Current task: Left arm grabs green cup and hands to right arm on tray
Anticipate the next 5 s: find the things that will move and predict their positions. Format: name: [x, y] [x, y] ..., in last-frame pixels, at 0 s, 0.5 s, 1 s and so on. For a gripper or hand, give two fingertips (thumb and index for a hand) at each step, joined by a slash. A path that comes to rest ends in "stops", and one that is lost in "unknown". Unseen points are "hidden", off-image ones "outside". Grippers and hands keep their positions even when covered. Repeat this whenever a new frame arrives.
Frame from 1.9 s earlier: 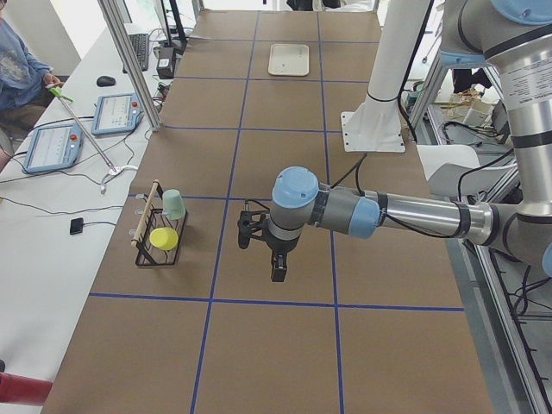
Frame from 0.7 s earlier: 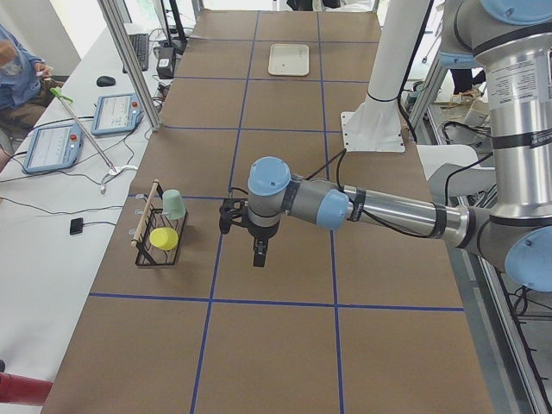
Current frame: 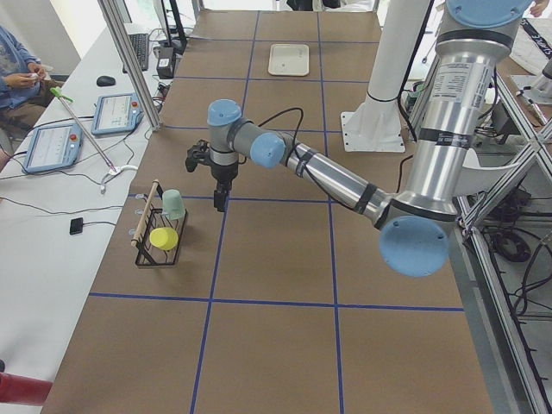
pale green cup: [173, 204] [173, 204] [173, 204] [173, 204] [173, 204] [172, 199] [169, 184] [193, 145] [217, 108] [233, 83] [250, 58]
robot's left gripper: [217, 208]/[224, 188] [193, 196]/[202, 181] [182, 202]/[192, 187] [175, 204]/[185, 191] [170, 206]/[180, 193] [166, 204]/[174, 194] [162, 184]/[170, 175] [176, 153]/[182, 143] [214, 111]/[214, 97] [246, 74]/[240, 59] [256, 52]/[247, 36]
robot's right gripper: [278, 2]/outside [276, 2]/outside [277, 4]/outside [277, 7]/[276, 2] [277, 8]/[277, 2] [278, 8]/[277, 3] [277, 9]/[276, 4] [276, 12]/[275, 6] [270, 24]/[269, 21] [261, 36]/[261, 36] [263, 40]/[264, 45]

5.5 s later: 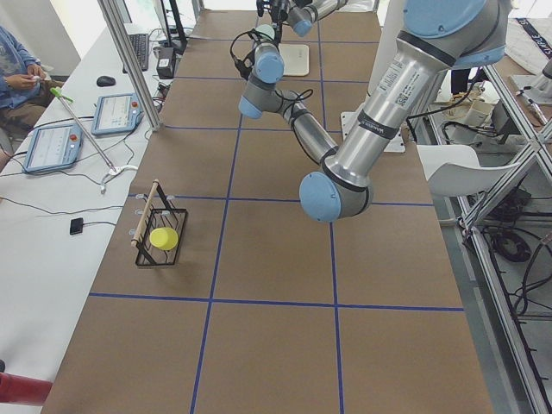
pale green cup: [265, 35] [272, 32] [279, 28] [284, 26] [286, 25] [289, 25] [286, 29] [278, 39] [271, 49] [264, 45] [258, 39]
robot's left gripper: [266, 49]/[256, 35] [275, 47]/[263, 33] [282, 43]/[270, 31] [290, 40]/[277, 28] [293, 39]/[280, 27] [294, 39]/[282, 28] [297, 43]/[279, 27] [285, 55]/[268, 37] [262, 84]/[251, 60] [243, 114]/[235, 89] [233, 130]/[226, 105]
robot's right gripper: [272, 35]/[274, 48] [284, 29]/[287, 49] [283, 26]/[287, 47] [283, 26]/[286, 47] [287, 26]/[289, 44] [290, 31]/[291, 39] [291, 34]/[291, 35] [286, 36]/[286, 37] [271, 54]/[272, 55] [259, 43]/[259, 43] [255, 31]/[255, 31]

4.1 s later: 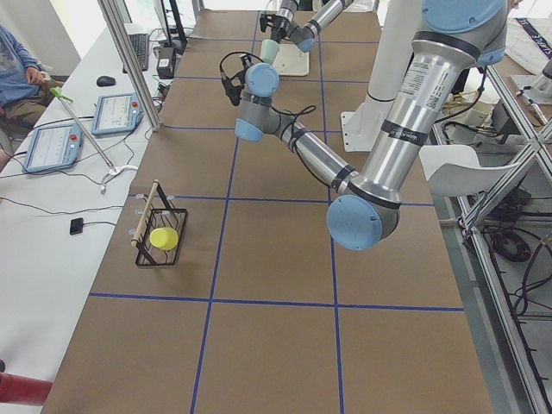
pale green cup: [269, 51] [263, 44] [256, 38] [262, 36] [277, 39] [285, 47] [290, 53] stops
robot's left gripper: [258, 89]/[247, 65] [241, 119]/[233, 94] [232, 132]/[225, 107] [228, 142]/[222, 117] [228, 155]/[223, 130] [229, 156]/[224, 131] [229, 155]/[224, 130] [230, 154]/[225, 129] [229, 153]/[224, 128] [228, 189]/[228, 163] [239, 249]/[244, 222]
robot's right gripper: [269, 56]/[269, 56] [259, 38]/[259, 38] [254, 31]/[254, 31] [263, 34]/[263, 34] [283, 38]/[283, 37] [287, 44]/[287, 44] [288, 47]/[288, 47] [289, 49]/[289, 49] [288, 43]/[287, 38] [283, 22]/[282, 17] [282, 12]/[280, 6]

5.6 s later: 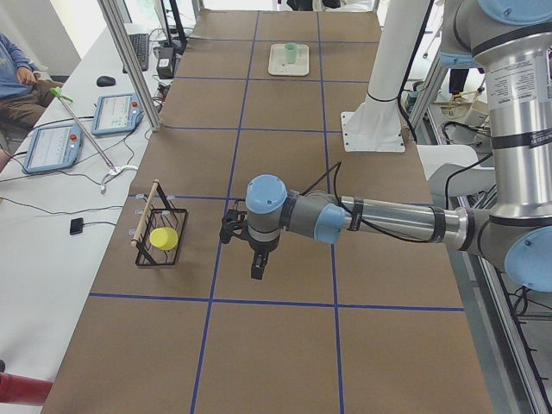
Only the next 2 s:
human hand on the right: [34, 77]/[34, 84] [30, 86]/[28, 94] [26, 95]/[22, 104] [22, 104]/[16, 115] [22, 103]/[16, 115]

